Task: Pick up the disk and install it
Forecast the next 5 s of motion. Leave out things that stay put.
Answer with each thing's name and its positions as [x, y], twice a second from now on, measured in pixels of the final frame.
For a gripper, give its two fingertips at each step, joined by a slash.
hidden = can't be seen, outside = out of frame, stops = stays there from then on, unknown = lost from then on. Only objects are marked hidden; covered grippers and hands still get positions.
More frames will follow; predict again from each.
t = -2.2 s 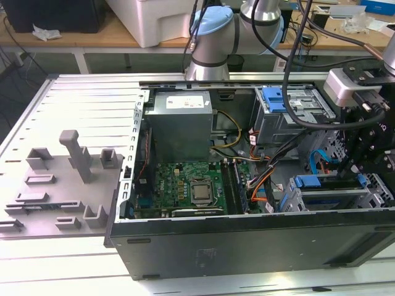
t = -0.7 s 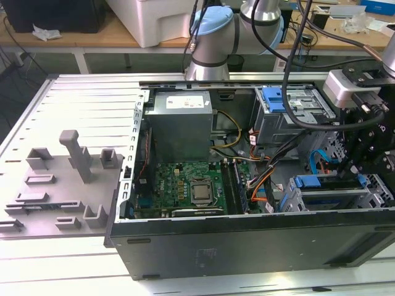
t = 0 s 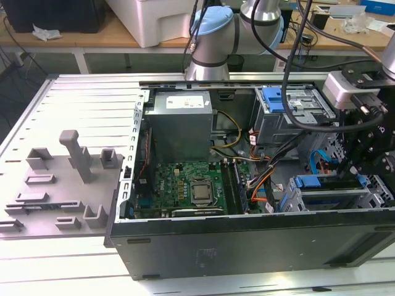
gripper: [343, 172]/[346, 175] [343, 172]/[345, 176] [343, 173]/[345, 176] [343, 173]/[345, 176] [342, 170]/[347, 179] [341, 167]/[349, 180] [344, 162]/[352, 175] [348, 155]/[357, 168] [351, 149]/[360, 162] [346, 147]/[355, 160] [345, 147]/[354, 160]

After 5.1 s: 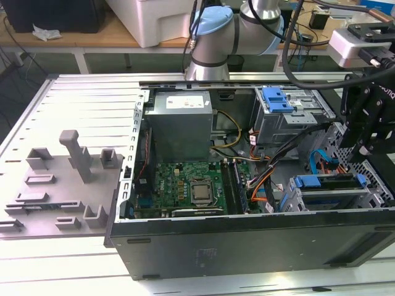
gripper: [345, 147]/[354, 159] [345, 147]/[354, 159] [345, 147]/[354, 159] [344, 149]/[352, 161] [339, 150]/[348, 163] [333, 153]/[341, 165] [332, 154]/[340, 167] [331, 155]/[339, 168] [331, 157]/[338, 169] [332, 159]/[339, 172] [331, 160]/[339, 173]

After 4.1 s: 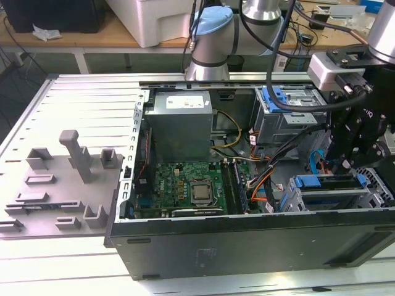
gripper: [331, 157]/[338, 170] [331, 159]/[339, 172] [332, 161]/[338, 171] [334, 165]/[335, 168] [334, 165]/[336, 168] [336, 166]/[338, 169] stops

